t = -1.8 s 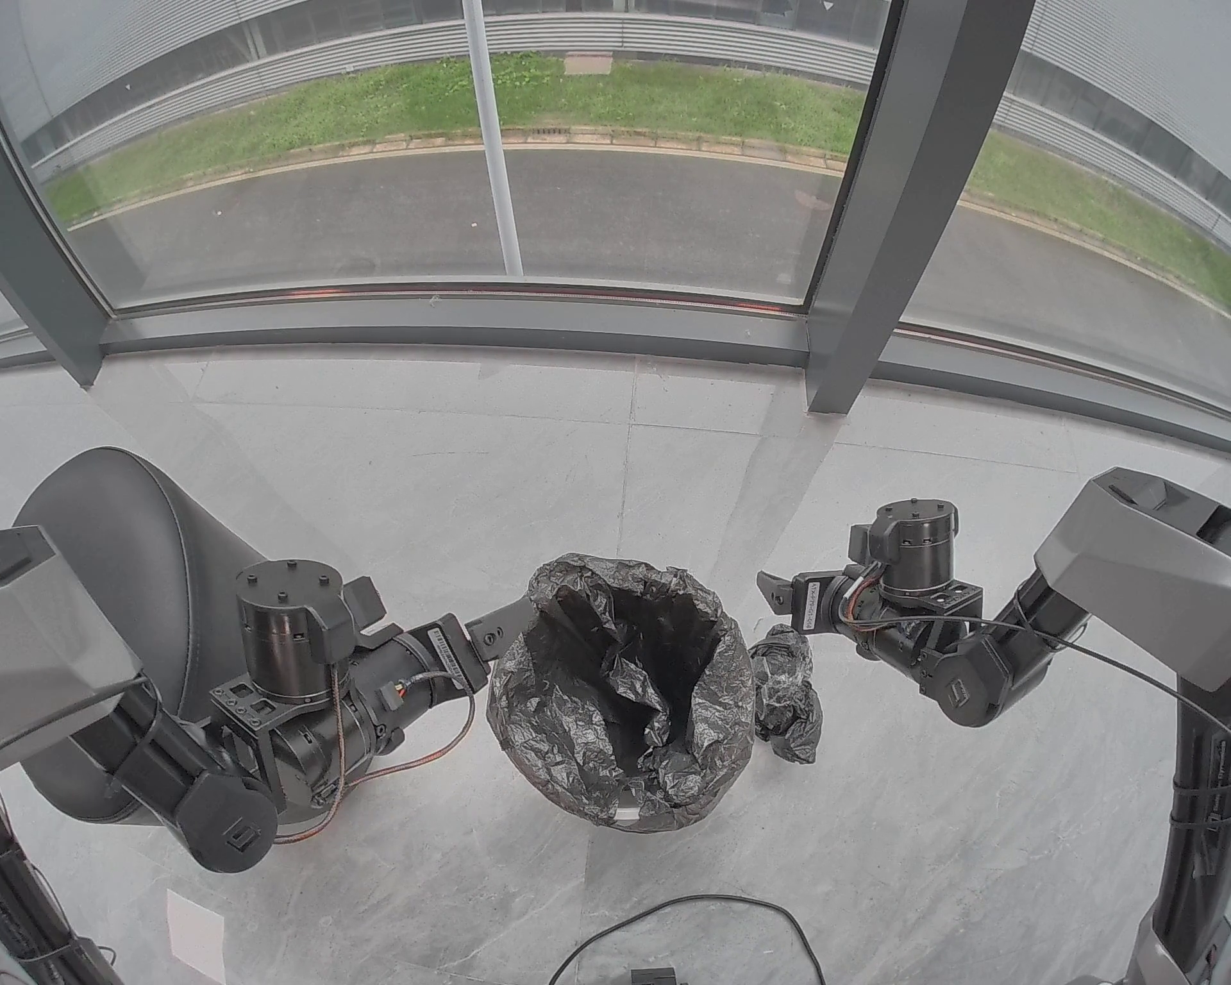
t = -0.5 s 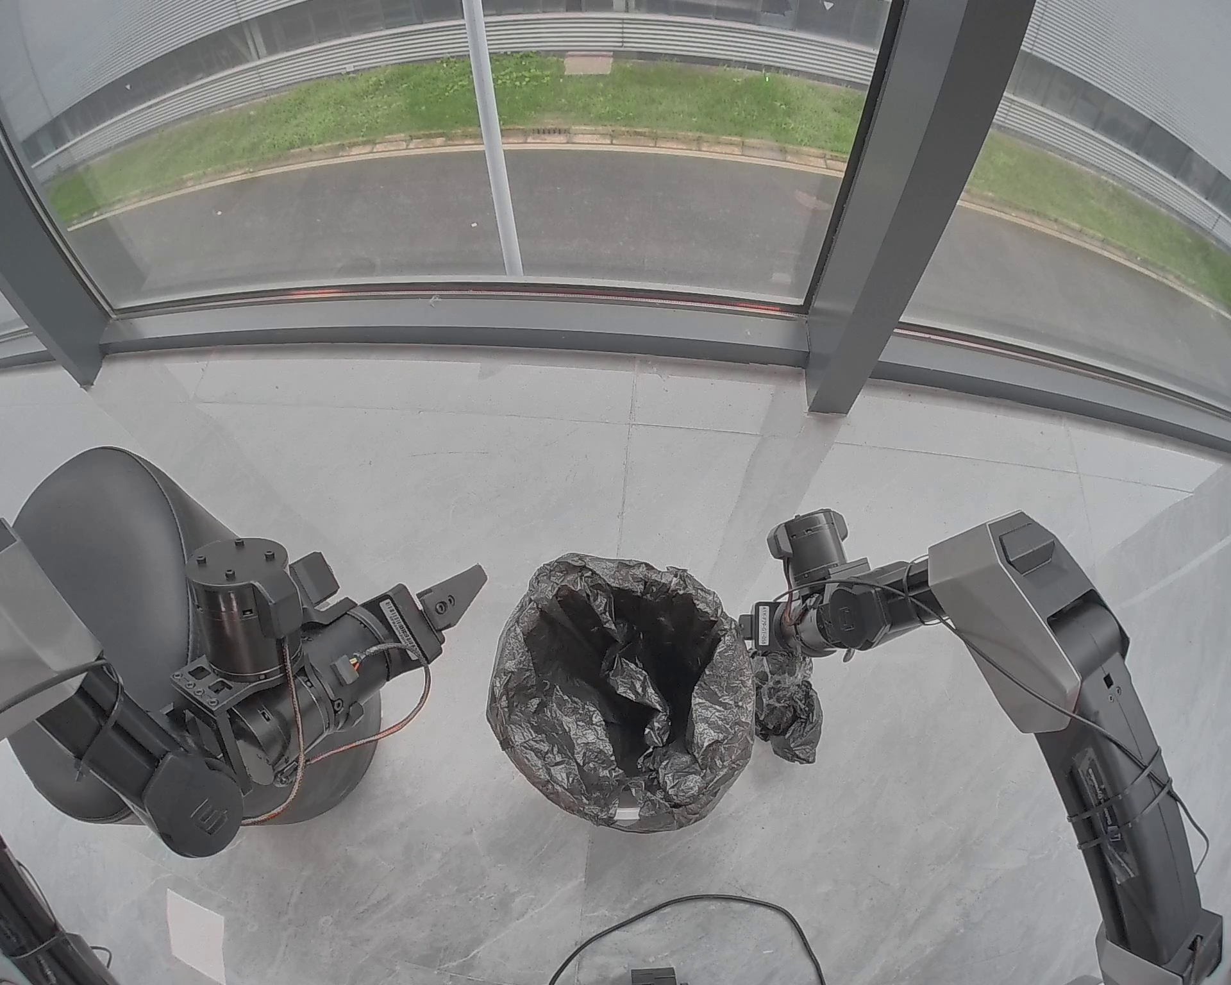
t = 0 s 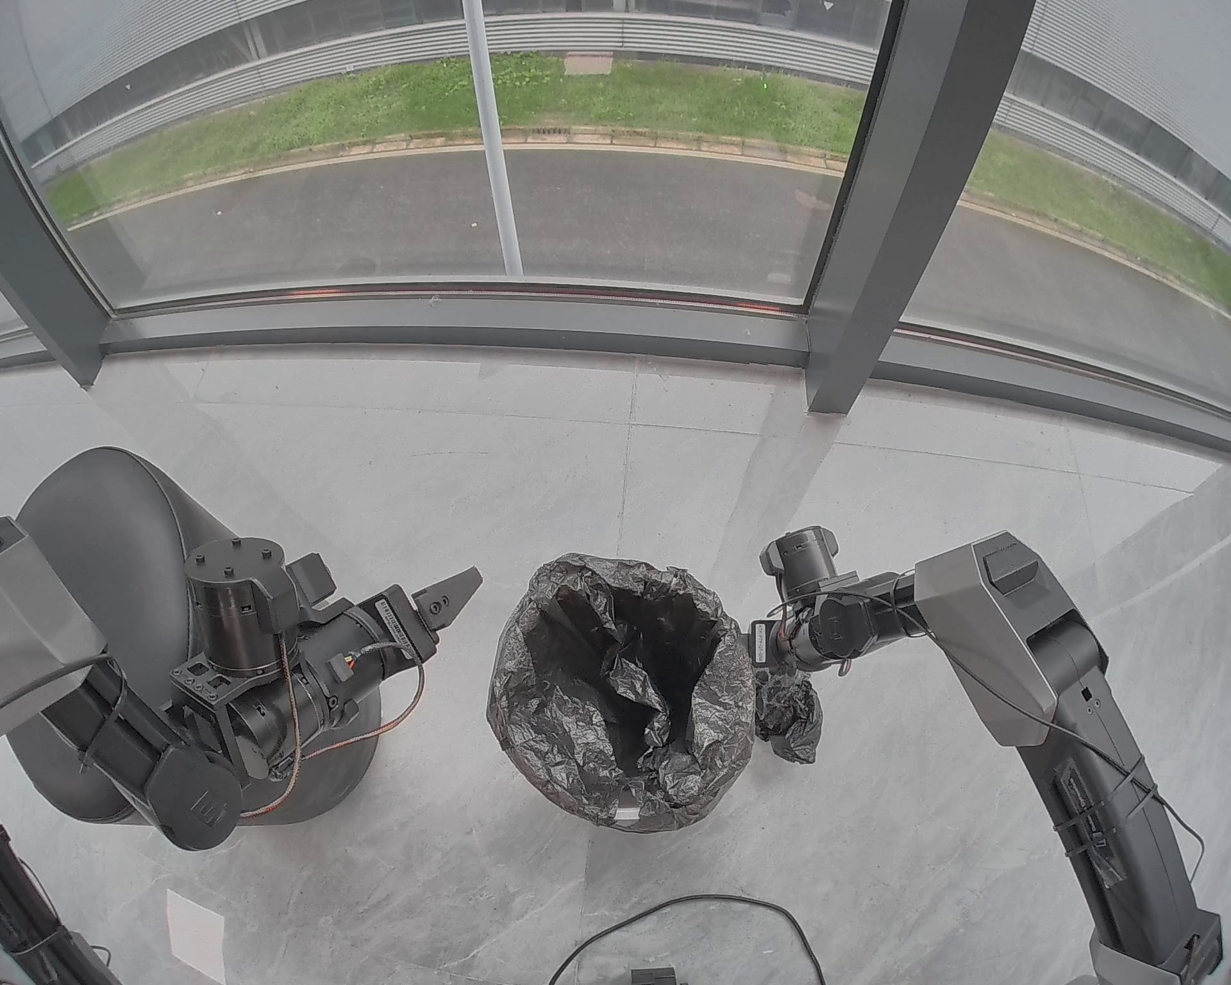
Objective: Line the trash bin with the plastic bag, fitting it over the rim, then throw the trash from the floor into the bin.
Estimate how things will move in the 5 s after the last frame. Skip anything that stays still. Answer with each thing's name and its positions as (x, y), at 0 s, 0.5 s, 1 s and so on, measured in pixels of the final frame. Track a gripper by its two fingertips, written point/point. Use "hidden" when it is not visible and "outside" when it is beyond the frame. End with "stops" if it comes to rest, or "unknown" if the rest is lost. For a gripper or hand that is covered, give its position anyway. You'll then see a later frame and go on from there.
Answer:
crumpled black plastic trash bundle: (787, 693) (793, 695) (810, 684) (835, 626) (847, 534) (784, 450) (693, 490) (631, 575) (625, 646) (627, 686) (633, 706)
robot's left gripper: (401, 624)/(479, 589) (398, 624)/(476, 589) (399, 626)/(476, 591) (398, 620)/(475, 585) (394, 613)/(472, 577) (390, 605)/(468, 569) stops
robot's right gripper: (742, 649)/(815, 648) (747, 693)/(818, 689) (789, 706)/(795, 706) (811, 661)/(817, 662) (830, 545)/(838, 546) (735, 466)/(746, 468) (647, 521)/(659, 520) (586, 599)/(597, 598) (583, 670)/(592, 668) (583, 705)/(592, 703) (603, 724)/(612, 722)

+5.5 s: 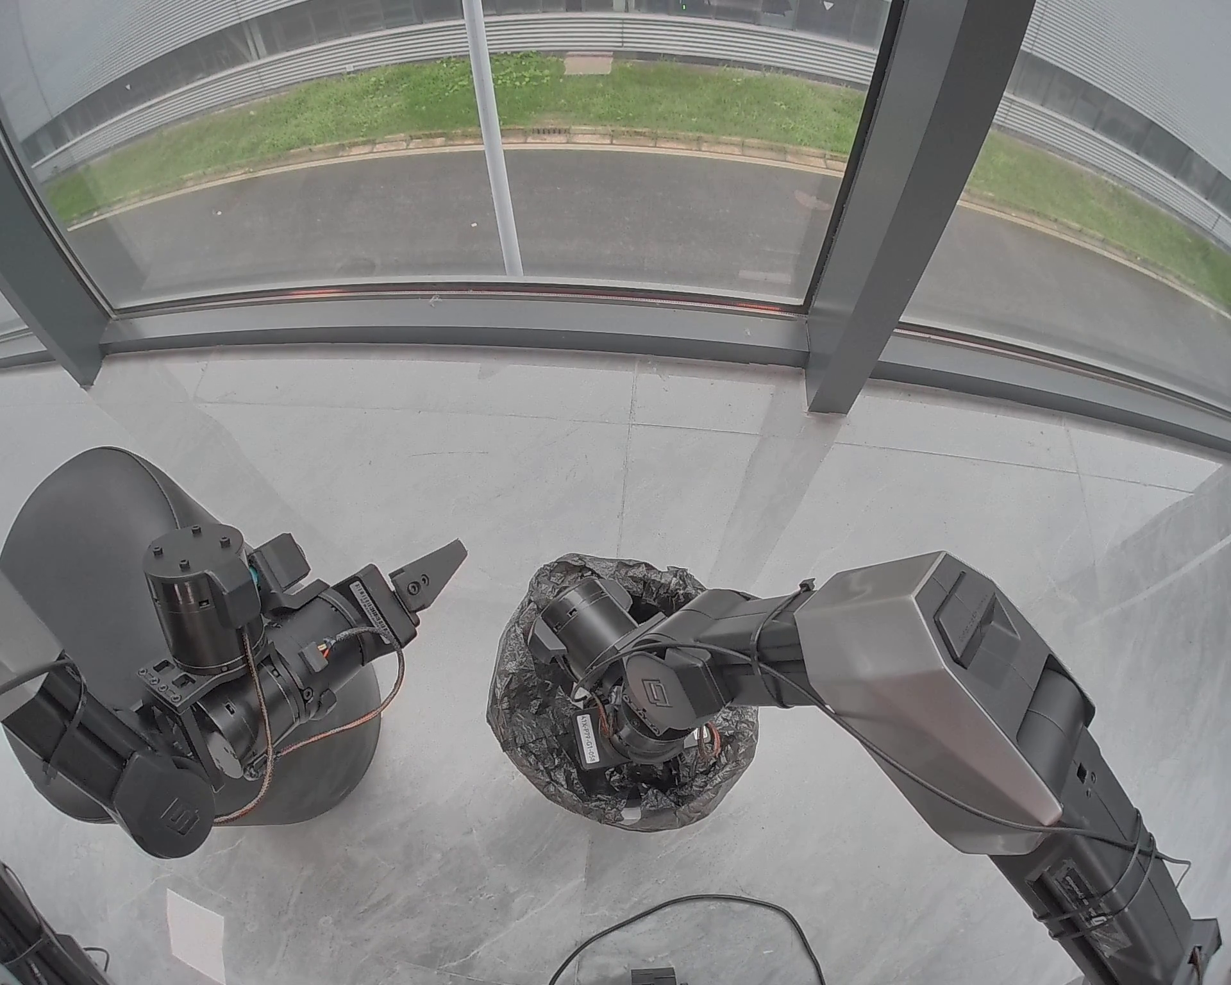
crumpled black plastic trash bundle: (639, 720) (638, 719) (637, 716) (637, 716) (636, 723) (637, 738) (658, 757) (681, 777) stops
round trash bin with black liner: (623, 693) (623, 693) (623, 693) (623, 693) (621, 696) (626, 706) (654, 736) (683, 773) stops
robot's left gripper: (387, 599)/(464, 563) (386, 600)/(464, 563) (387, 601)/(465, 564) (387, 601)/(465, 564) (388, 603)/(466, 567) (394, 606)/(473, 571) (397, 609)/(476, 574) (399, 612)/(479, 577) stops
robot's right gripper: (625, 742)/(633, 740) (578, 741)/(677, 725) (555, 688)/(665, 677) (537, 716)/(646, 707) (545, 729)/(645, 729) (586, 782)/(678, 776) (618, 815)/(710, 803) (655, 856)/(746, 830) (624, 808)/(710, 778) (608, 735)/(701, 705) (584, 722)/(692, 675)

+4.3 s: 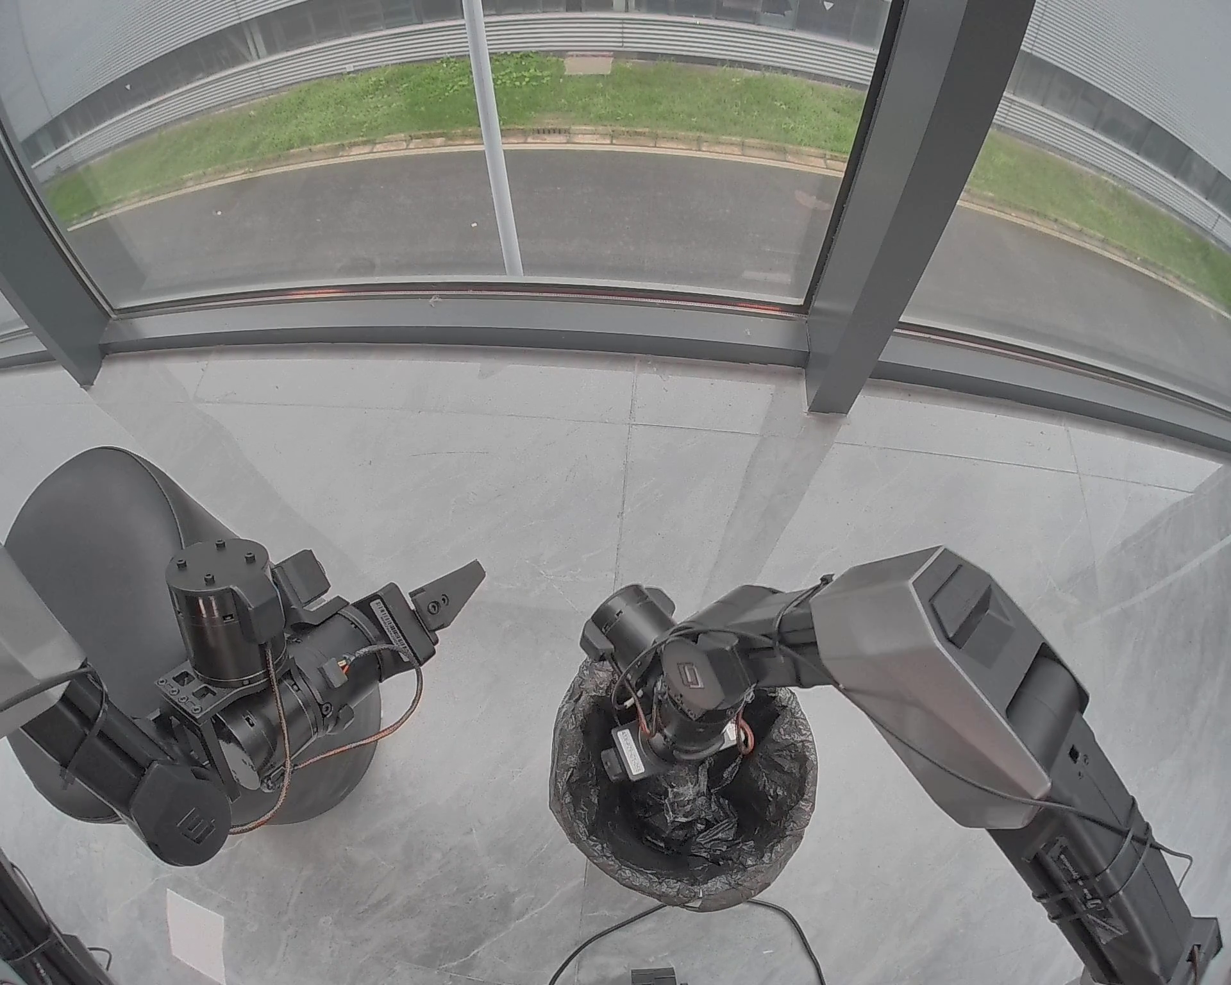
robot's left gripper: (402, 617)/(482, 583) (402, 617)/(482, 583) (410, 614)/(492, 582) (374, 563)/(471, 548) (190, 599)/(273, 605) outside/(27, 722) outside outside outside/(36, 813) (27, 823)/(105, 852) (28, 828)/(95, 842)
robot's right gripper: (619, 774)/(707, 744) (584, 717)/(686, 680) (600, 742)/(716, 675) (710, 721)/(846, 619) (840, 630)/(988, 503) (1131, 455)/(1230, 381) outside outside outside outside (1174, 813)/outside

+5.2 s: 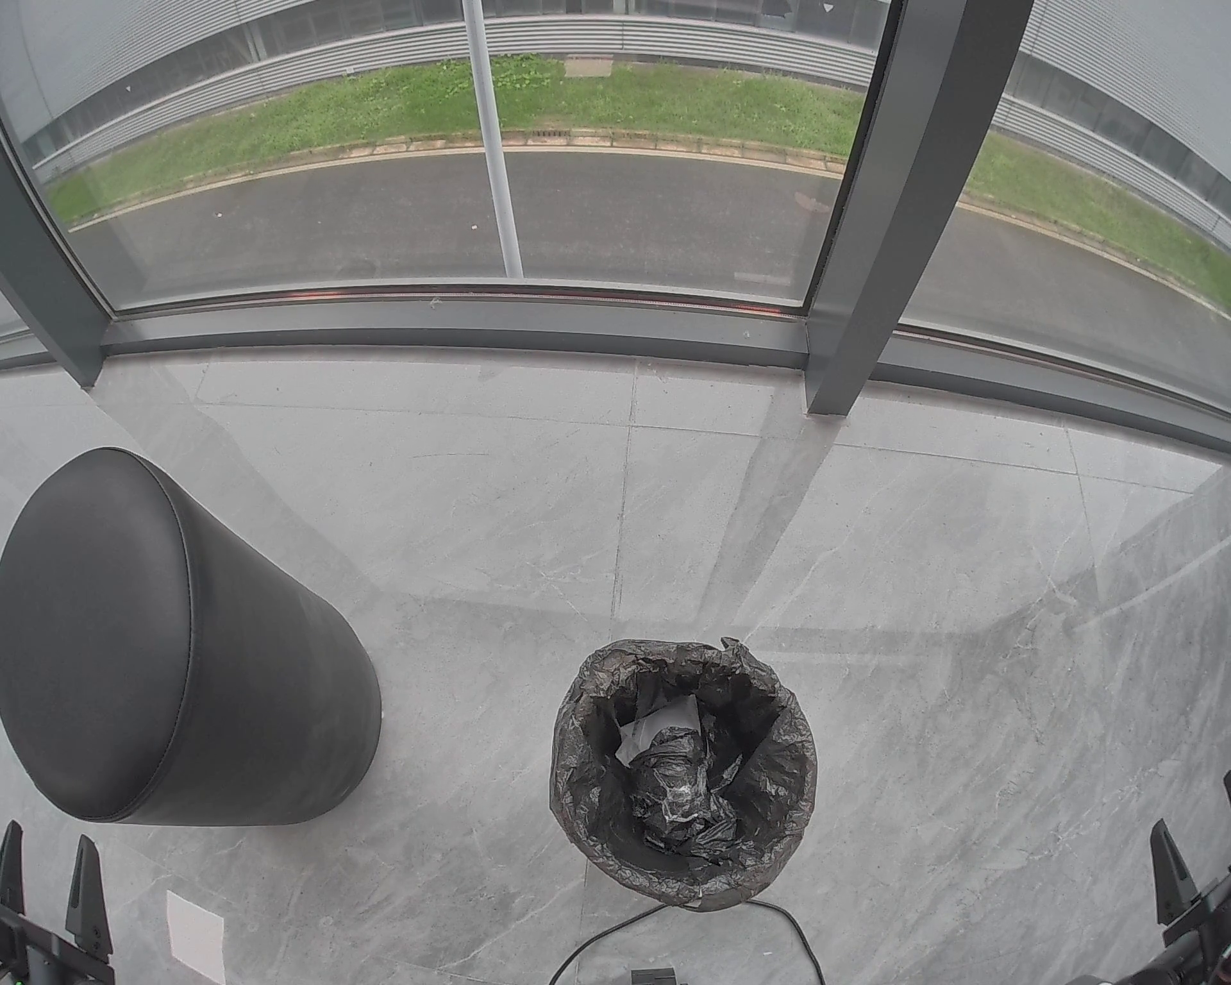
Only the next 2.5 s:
robot's left gripper: (26, 827)/(95, 843) (71, 843)/(161, 895) (61, 838)/(148, 884) (58, 837)/(143, 880) (51, 836)/(134, 873) (51, 836)/(135, 873)
robot's right gripper: (1165, 822)/(1230, 777) (1199, 801)/(1202, 799) (1199, 800)/(1202, 798) (1199, 800)/(1202, 798) (1165, 822)/(1229, 778) (1165, 822)/(1229, 778)

